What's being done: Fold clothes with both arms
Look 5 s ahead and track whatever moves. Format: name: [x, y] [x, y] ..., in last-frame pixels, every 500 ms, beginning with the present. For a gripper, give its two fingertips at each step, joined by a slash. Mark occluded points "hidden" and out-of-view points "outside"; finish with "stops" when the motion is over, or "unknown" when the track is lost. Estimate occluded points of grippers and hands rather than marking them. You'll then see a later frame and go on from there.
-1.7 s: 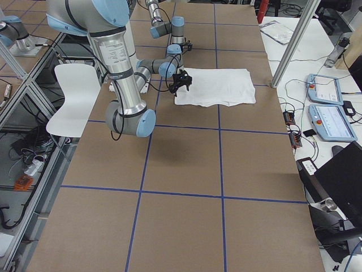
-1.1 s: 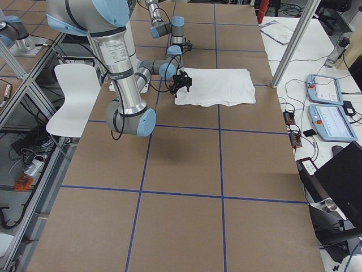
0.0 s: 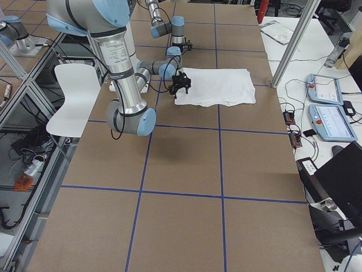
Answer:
white cloth: [215, 87] [215, 87] [215, 86] [215, 86] [201, 85] [191, 84] [193, 86] [197, 85] [198, 85] stops
robot's left gripper: [177, 71]/[177, 71] [177, 71]/[177, 71] [177, 71]/[177, 71] [177, 70]/[177, 70] [171, 59]/[171, 59] [164, 45]/[164, 45] [187, 54]/[187, 54] [207, 58]/[207, 58] [214, 64]/[214, 65] [214, 65]/[214, 66] [212, 62]/[210, 67]
robot's right gripper: [187, 94]/[176, 98] [186, 94]/[177, 98] [183, 95]/[182, 96] [184, 92]/[183, 92] [175, 78]/[174, 79] [165, 68]/[164, 68] [182, 76]/[181, 76] [198, 83]/[197, 84] [209, 89]/[208, 90] [214, 87]/[211, 90] [218, 83]/[210, 91]

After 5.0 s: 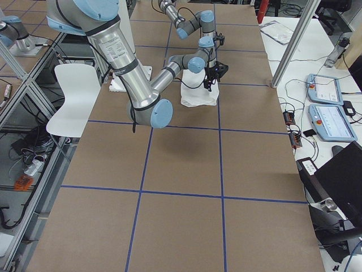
robot's left gripper: [212, 62]/[210, 67] [205, 65]/[203, 71] [210, 66]/[208, 73] [221, 65]/[220, 72] [234, 55]/[233, 63] [235, 53]/[233, 60] [235, 53]/[233, 59] [235, 53]/[232, 59] [234, 44]/[230, 49] [234, 18]/[229, 23] outside/[219, 4]
robot's right gripper: [218, 83]/[210, 91] [210, 82]/[203, 92] [208, 82]/[201, 92] [208, 83]/[201, 92] [210, 83]/[204, 92] [217, 86]/[213, 95] [221, 89]/[218, 97] [230, 90]/[228, 98] [242, 103]/[243, 114] [237, 139]/[242, 155] [200, 165]/[203, 184]

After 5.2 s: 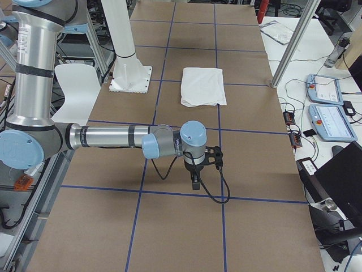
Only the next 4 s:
robot's right gripper: [194, 168]/[196, 186] [190, 169]/[190, 189] [183, 165]/[182, 184] [180, 166]/[179, 185] stops

